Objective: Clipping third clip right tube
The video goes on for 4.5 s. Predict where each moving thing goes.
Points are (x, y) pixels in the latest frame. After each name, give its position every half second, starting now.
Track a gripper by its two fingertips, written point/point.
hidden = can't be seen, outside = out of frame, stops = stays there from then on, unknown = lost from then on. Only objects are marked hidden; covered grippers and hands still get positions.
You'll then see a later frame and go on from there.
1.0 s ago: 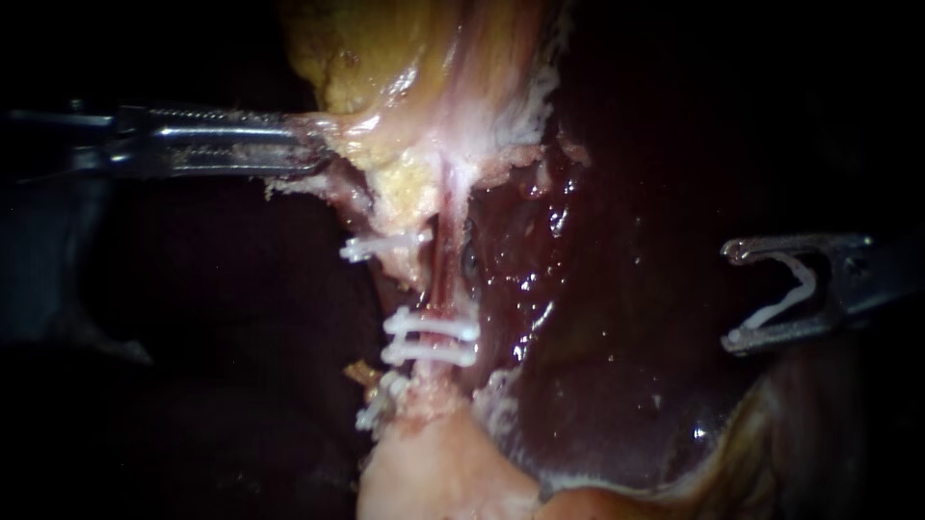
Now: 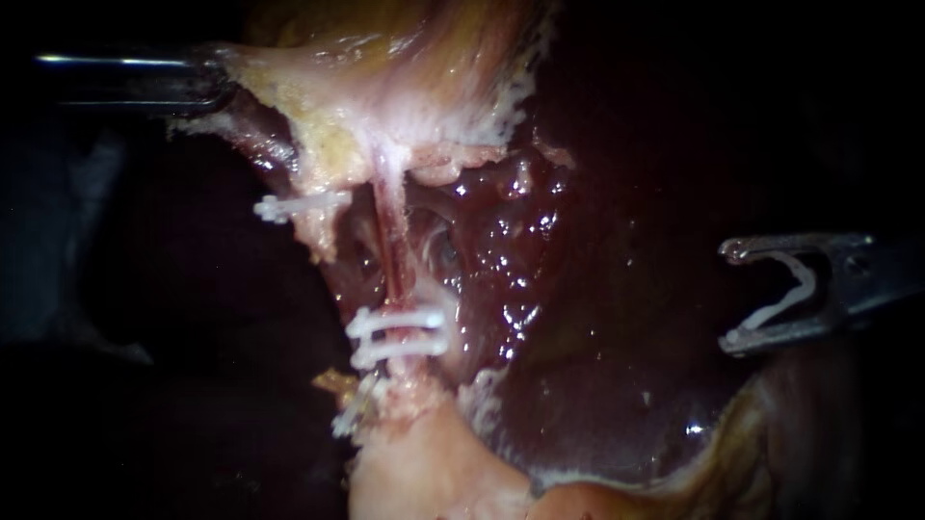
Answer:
white surgical clip: (778, 293) (676, 296) (564, 263) (486, 248) (431, 233) (405, 228) (402, 230) (400, 229) (399, 218) (405, 214)
right gripper: (720, 248)/(721, 344) (616, 250)/(608, 348) (510, 227)/(493, 312) (439, 218)/(418, 292) (392, 207)/(360, 270) (367, 201)/(334, 267) (348, 206)/(328, 272) (332, 212)/(324, 268) (333, 215)/(325, 232) (335, 212)/(332, 222)

